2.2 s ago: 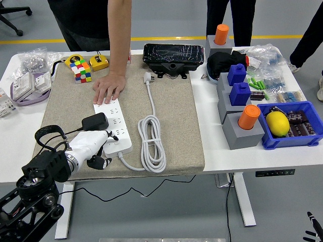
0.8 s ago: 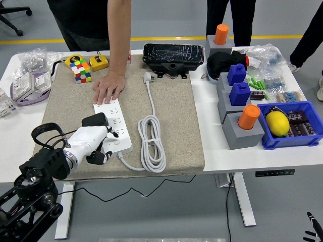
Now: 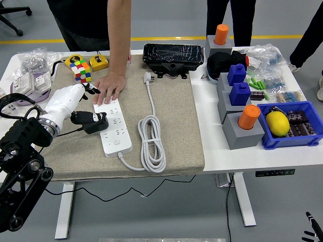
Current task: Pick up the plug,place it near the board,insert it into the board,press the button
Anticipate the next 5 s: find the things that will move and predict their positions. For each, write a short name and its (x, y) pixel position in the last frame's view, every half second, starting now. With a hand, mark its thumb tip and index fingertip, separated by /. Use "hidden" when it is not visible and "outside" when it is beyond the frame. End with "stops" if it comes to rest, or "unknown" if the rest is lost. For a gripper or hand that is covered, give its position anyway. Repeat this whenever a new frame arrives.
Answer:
left robot hand: (105, 114)/(99, 93) (110, 128)/(94, 95) (108, 131)/(95, 106) (106, 130)/(94, 109) (106, 130)/(95, 112) (103, 131)/(94, 114) (101, 130)/(94, 115) (100, 127)/(94, 113) (101, 126)/(95, 114) (101, 128)/(96, 116) (111, 117)/(99, 94)

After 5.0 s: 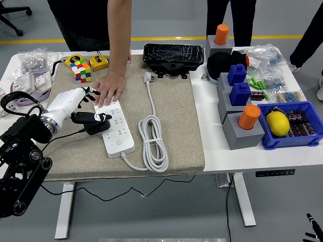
left robot hand: (111, 117)/(99, 94) (110, 129)/(99, 106) (111, 131)/(100, 109) (109, 133)/(100, 113) (105, 134)/(100, 115) (104, 133)/(101, 115) (104, 132)/(101, 114) (103, 130)/(100, 113) (103, 128)/(99, 112) (103, 120)/(96, 108) (99, 102)/(91, 92)
human hand on the left: outside outside outside outside outside outside outside outside outside (58, 33)/(61, 38) (76, 50)/(77, 56)

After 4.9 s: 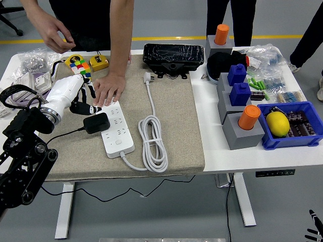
left robot hand: (100, 109)/(94, 97) (91, 75)/(79, 69) (40, 75)/(39, 66) (0, 74)/(7, 62) (4, 60)/(11, 51) (27, 60)/(38, 47) (76, 90)/(69, 63) (103, 120)/(90, 88) (104, 136)/(96, 105) (104, 136)/(96, 111) (102, 134)/(96, 114)
right robot hand: (311, 211)/(308, 230) (316, 210)/(313, 229) (311, 213)/(309, 232) (307, 217)/(306, 236) (306, 221)/(304, 241) (305, 217)/(302, 236) (304, 215)/(300, 234) (303, 217)/(300, 236) (305, 219)/(301, 239) stops
human hand on the left: (72, 41)/(75, 46) (91, 85)/(88, 96) (97, 100)/(100, 114) (101, 112)/(109, 128) (100, 108)/(107, 123) (64, 45)/(63, 50) outside outside outside outside outside

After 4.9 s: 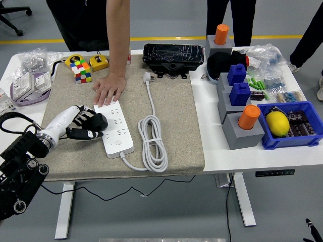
black power adapter plug: (94, 125) (94, 124) (95, 122) (95, 117) (85, 110) (72, 118) (74, 125) (76, 128) stops
left robot hand: (103, 134)/(96, 114) (101, 133)/(94, 115) (100, 131)/(94, 113) (100, 126)/(94, 109) (92, 118)/(84, 101) (78, 126)/(71, 109) (80, 132)/(73, 116) (80, 123)/(72, 108) (79, 97)/(65, 84) (31, 70)/(29, 61) (12, 70)/(19, 63)
right robot hand: (307, 220)/(304, 239) (307, 219)/(304, 238) (307, 218)/(304, 237) (308, 218)/(304, 237) (308, 219)/(305, 239) (307, 219)/(304, 239) (307, 218)/(304, 238) (307, 218)/(304, 237) (305, 218)/(302, 237) (300, 219)/(298, 239) (297, 220)/(295, 240)

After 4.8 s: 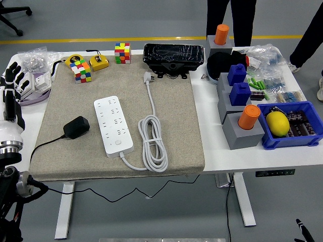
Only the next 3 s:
left robot hand: (9, 70)/(16, 63) (15, 71)/(22, 64) (22, 71)/(29, 65) (28, 73)/(34, 67) (35, 75)/(39, 68) (38, 74)/(39, 69) (40, 74)/(39, 70)

